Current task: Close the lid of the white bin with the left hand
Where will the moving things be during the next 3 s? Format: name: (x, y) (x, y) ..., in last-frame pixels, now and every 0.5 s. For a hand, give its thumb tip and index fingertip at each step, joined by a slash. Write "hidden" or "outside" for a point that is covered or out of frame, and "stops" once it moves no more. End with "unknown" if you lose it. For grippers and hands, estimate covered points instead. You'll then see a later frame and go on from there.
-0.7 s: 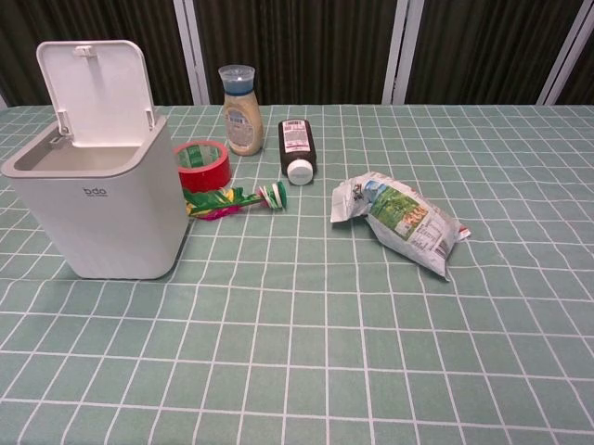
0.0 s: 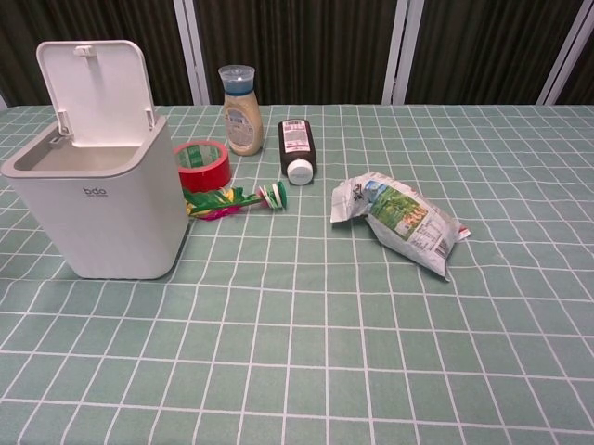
white bin lid: (98, 93) (98, 93) (95, 95) (87, 112) (82, 146) stops
black robot hand: outside (27, 28)/(40, 8) (56, 57)/(94, 36) (24, 87)/(74, 78) (3, 121)/(74, 141) (0, 104)/(75, 120) outside

